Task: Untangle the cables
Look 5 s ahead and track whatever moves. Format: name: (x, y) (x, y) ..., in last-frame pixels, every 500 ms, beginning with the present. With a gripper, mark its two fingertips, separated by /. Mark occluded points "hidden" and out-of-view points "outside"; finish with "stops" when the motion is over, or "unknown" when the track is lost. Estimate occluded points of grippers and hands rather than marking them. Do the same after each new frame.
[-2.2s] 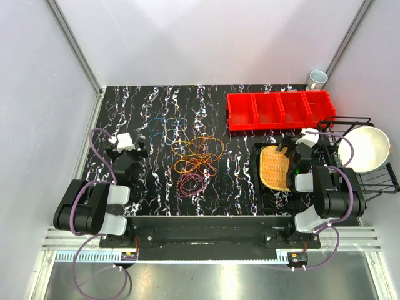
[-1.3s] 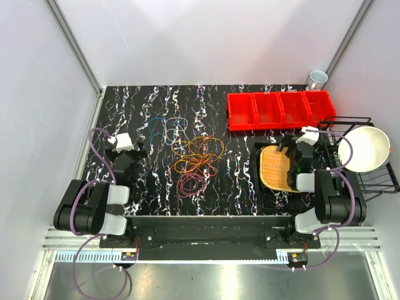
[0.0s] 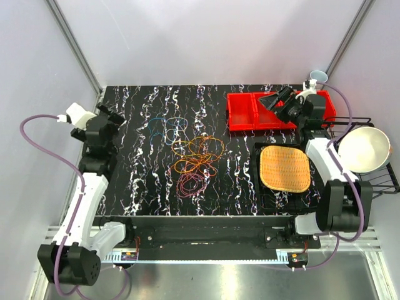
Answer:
yellow cable: (198, 152) (198, 152) (198, 152) (198, 152) (198, 152) (197, 147) (195, 135) (195, 127) (196, 131) stops
left gripper: (100, 106)/(123, 119) (135, 122)/(149, 141) (167, 144)/(171, 162) (173, 159)/(175, 172) (176, 163)/(177, 171) (177, 152)/(177, 157) (174, 124)/(174, 127) (175, 103)/(175, 106) (187, 106)/(188, 109) (195, 107)/(195, 109) (196, 104)/(196, 106)
right gripper: (259, 99)/(278, 117) (238, 93)/(246, 106) (224, 109)/(246, 121) (230, 130)/(253, 143) (230, 131)/(252, 143) (231, 129)/(253, 141) (234, 125)/(257, 137) (234, 125)/(255, 136) (221, 138)/(241, 145) (211, 144)/(226, 149) (203, 138)/(216, 144)

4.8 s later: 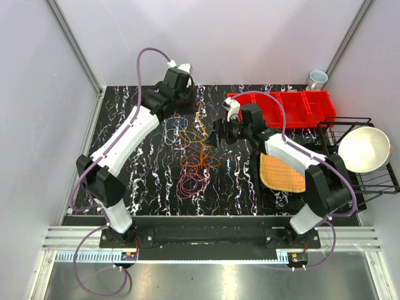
yellow cable: (197, 132) (197, 130) (197, 124) (198, 120) (199, 122) (198, 122) (199, 122) (206, 117) (213, 112) (216, 101) (235, 85)
left gripper: (196, 105)/(196, 107) (196, 103)/(196, 105) (195, 101)/(196, 103) (194, 100)/(195, 101) (193, 99)/(193, 101) (194, 101)/(195, 103) (196, 102)/(196, 104) (182, 104)/(187, 115) (167, 106)/(177, 126) (151, 125)/(160, 148) (143, 141)/(149, 164)
right gripper: (206, 142)/(219, 146) (199, 133)/(213, 140) (199, 134)/(209, 141) (198, 134)/(208, 140) (196, 129)/(207, 136) (196, 128)/(205, 133) (202, 125)/(204, 128) (205, 117)/(207, 120) (208, 109)/(210, 112) (212, 83)/(214, 85) (231, 62)/(232, 64)

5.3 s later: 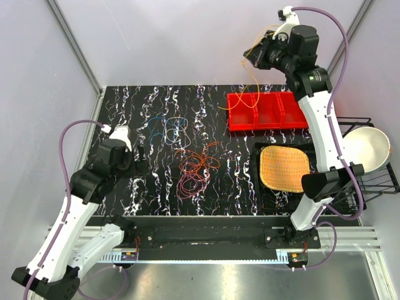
yellow cable: (249, 76) (269, 84) (273, 86) (279, 87) (287, 86) (277, 96) (273, 101) (270, 106) (269, 107) (267, 104) (267, 104)
left gripper: (141, 146)/(145, 170) (135, 149)/(143, 171) (136, 148)/(144, 171) (136, 147)/(144, 170) (136, 147)/(144, 170) (136, 147)/(144, 170) (135, 146)/(143, 170) stops
right gripper: (244, 54)/(245, 56) (268, 54)/(269, 57) (276, 56)/(277, 59) (283, 57)/(284, 59) (290, 57)/(292, 59) (273, 72)/(275, 74) (268, 84)/(270, 86) (266, 95)/(268, 97) (266, 104)/(271, 108) (262, 103)/(276, 113) (259, 112)/(275, 123)

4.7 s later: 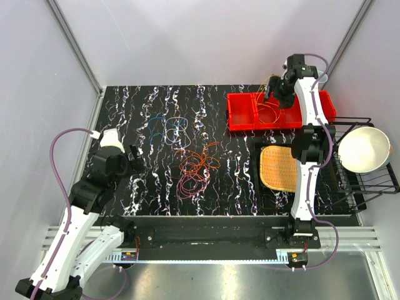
thin dark brown cable: (177, 147) (177, 147) (177, 147) (177, 147) (177, 147) (177, 147) (177, 147) (177, 147) (175, 136) (172, 113) (180, 128)
left gripper: (132, 146)/(141, 169) (132, 146)/(141, 169) (132, 146)/(141, 169) (133, 146)/(142, 169) (152, 142)/(158, 165) (167, 143)/(171, 164) (175, 135)/(178, 151) (173, 136)/(175, 140) (168, 119)/(170, 121) (161, 90)/(161, 93) (177, 111)/(177, 113)
right gripper: (264, 98)/(279, 109) (254, 125)/(271, 137) (253, 116)/(269, 129) (246, 114)/(266, 125) (237, 133)/(255, 142) (238, 134)/(256, 146) (237, 135)/(255, 147) (233, 136)/(252, 147) (230, 134)/(250, 146) (224, 129)/(245, 139) (221, 129)/(243, 139)

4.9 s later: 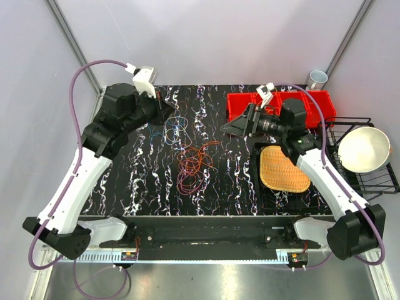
thin dark brown cable: (178, 127) (187, 134) (192, 136) (197, 133) (204, 119) (212, 79) (224, 64) (234, 62) (244, 59) (251, 59) (250, 65)
left gripper: (174, 109)/(174, 111) (189, 120)/(189, 122) (198, 126)/(198, 128) (195, 129)/(197, 134) (167, 128)/(177, 146) (156, 144)/(159, 166) (150, 149)/(152, 172) stops
right gripper: (221, 129)/(242, 137) (222, 131)/(247, 144) (214, 134)/(235, 144) (212, 125)/(213, 127) (219, 101)/(220, 103) (227, 50)/(228, 52) (233, 28)/(234, 30) (244, 28)/(245, 31) (255, 24)/(256, 27) (261, 21)/(263, 23) (262, 26)/(263, 28)

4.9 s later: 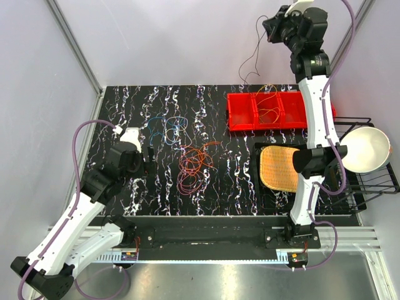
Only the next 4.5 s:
thin dark brown cable: (251, 62) (246, 76) (242, 89) (242, 98) (241, 102) (239, 107) (238, 113) (238, 116) (238, 113) (238, 113)
right gripper: (262, 22)/(264, 25) (258, 42)/(259, 45) (255, 60)/(256, 63) (254, 73)/(256, 75) (251, 80)/(252, 82) (246, 86)/(247, 88) (240, 100)/(241, 102) (237, 109)/(239, 111) (242, 97)/(244, 99) (245, 96)/(247, 98)

